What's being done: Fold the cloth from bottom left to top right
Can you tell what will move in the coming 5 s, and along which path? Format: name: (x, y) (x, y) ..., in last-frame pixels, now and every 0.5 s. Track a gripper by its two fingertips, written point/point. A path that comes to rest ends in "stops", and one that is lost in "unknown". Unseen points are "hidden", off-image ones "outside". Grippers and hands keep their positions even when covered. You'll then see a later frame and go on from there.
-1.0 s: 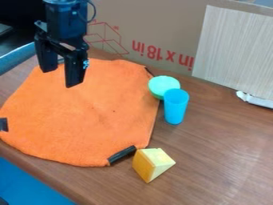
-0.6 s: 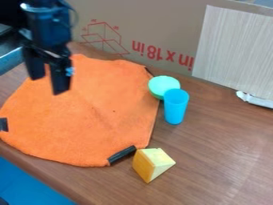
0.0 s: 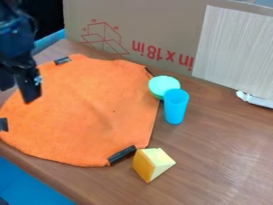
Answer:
orange cloth: (82, 111) (82, 111) (82, 111) (82, 111) (82, 111) (81, 111) (76, 112) (56, 116) (48, 117) (51, 117) (61, 114)
black robot gripper: (7, 89)/(32, 102) (0, 103)/(16, 114) (0, 110)/(7, 121) (0, 120)/(5, 131) (0, 125)/(5, 132) (0, 130)/(4, 133) (0, 128)/(0, 130) outside outside (1, 89)/(7, 89) (22, 80)/(30, 79)

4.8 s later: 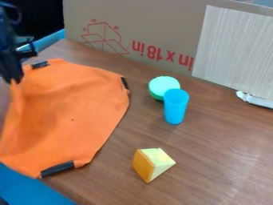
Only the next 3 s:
orange cloth: (57, 116) (67, 113) (76, 108) (86, 104) (94, 101) stops
black robot gripper: (10, 83)/(18, 83) (40, 74)/(49, 74) (74, 69)/(81, 69) (99, 69)/(106, 69) (117, 72)/(125, 72) (113, 81)/(132, 81) (102, 65)/(130, 65)

